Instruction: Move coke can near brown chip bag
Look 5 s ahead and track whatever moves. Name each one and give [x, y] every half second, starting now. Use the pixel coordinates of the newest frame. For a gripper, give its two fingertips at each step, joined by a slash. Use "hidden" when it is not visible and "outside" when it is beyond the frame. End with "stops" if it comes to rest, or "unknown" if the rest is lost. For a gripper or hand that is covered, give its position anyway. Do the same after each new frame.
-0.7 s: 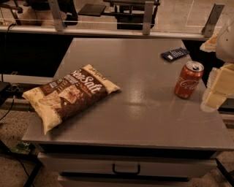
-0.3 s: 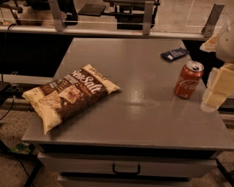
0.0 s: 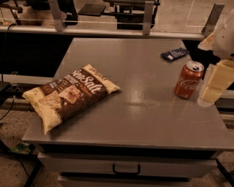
red Coca-Cola can: [189, 80] [189, 80] [189, 80] [189, 80] [189, 80] [188, 79] [179, 77] [165, 77] [148, 81] [133, 84] [126, 87]
robot gripper: [203, 103]/[200, 46] [196, 94]/[197, 46] [194, 88]/[198, 47] [194, 89]/[199, 50] [191, 86]/[195, 59] [188, 82]/[188, 67] [179, 79]/[180, 65] [166, 79]/[167, 64] [150, 83]/[150, 67] [136, 86]/[134, 70] [128, 89]/[126, 72]

